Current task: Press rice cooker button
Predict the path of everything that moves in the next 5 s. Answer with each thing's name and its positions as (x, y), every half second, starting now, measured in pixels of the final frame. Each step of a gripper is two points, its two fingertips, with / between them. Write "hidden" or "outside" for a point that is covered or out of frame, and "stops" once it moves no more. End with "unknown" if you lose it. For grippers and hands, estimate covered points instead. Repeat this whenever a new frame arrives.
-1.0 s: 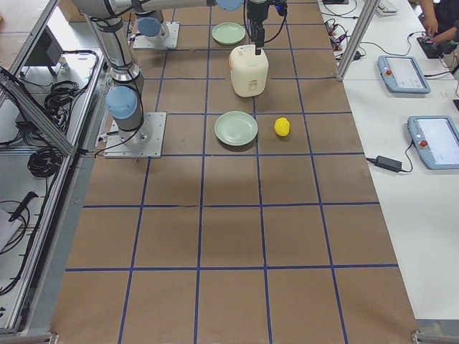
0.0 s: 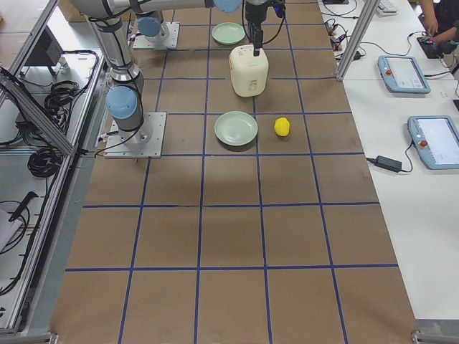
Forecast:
black robot gripper: (256, 56)/(256, 54) (255, 56)/(255, 54) (251, 53)/(251, 51) (247, 51)/(247, 49) (246, 57)/(246, 55) (247, 59)/(247, 58) (249, 61)/(249, 60) (251, 63)/(251, 62) stops

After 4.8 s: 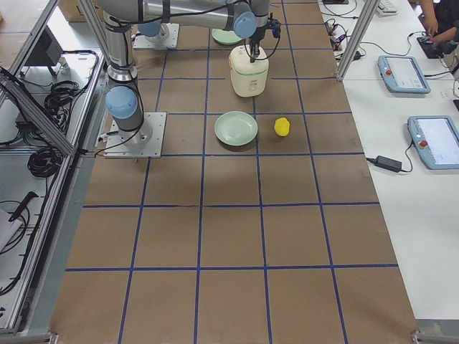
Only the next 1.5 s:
cream rice cooker lid: (249, 57) (247, 48) (245, 39) (244, 32)
black robot gripper: (252, 62)/(252, 61) (254, 58)/(254, 57) (257, 54)/(257, 53) (258, 51)/(258, 49)

